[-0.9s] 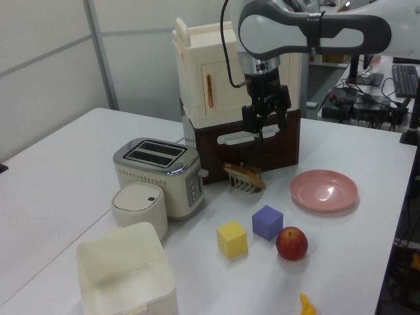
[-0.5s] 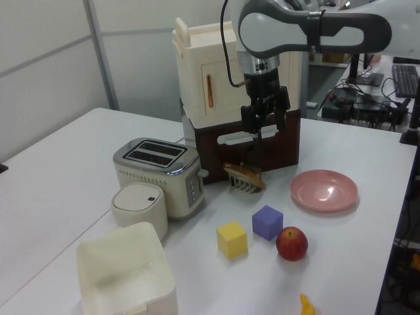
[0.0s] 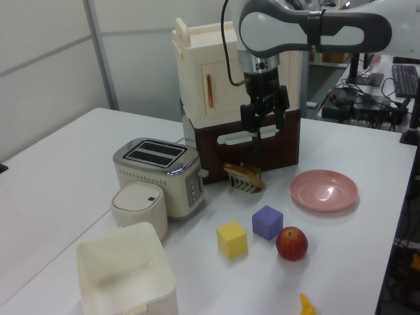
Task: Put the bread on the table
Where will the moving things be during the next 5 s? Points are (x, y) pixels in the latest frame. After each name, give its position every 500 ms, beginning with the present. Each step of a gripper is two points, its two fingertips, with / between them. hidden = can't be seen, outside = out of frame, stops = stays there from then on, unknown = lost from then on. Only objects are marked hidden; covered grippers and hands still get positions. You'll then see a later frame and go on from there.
gripper: (281, 130)/(259, 145) (280, 131)/(259, 146) (274, 133)/(254, 148) (274, 135)/(254, 150) (270, 143)/(251, 158) (261, 153)/(242, 170) (225, 194)/(220, 218) (194, 262)/(196, 295) outside outside outside

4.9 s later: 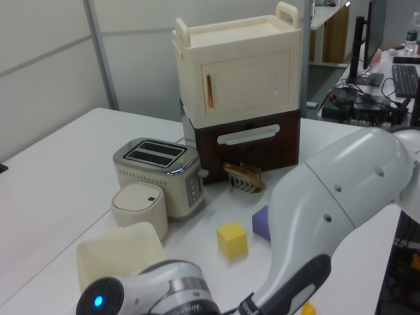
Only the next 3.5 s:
golden bread roll: hidden hidden (144, 299) (218, 221) (261, 259) (283, 264) stops
gripper: outside outside (177, 291)/(177, 295) (243, 214)/(244, 217) (253, 191)/(260, 206) (260, 154)/(261, 172) (267, 139)/(252, 156) (268, 139)/(251, 157)

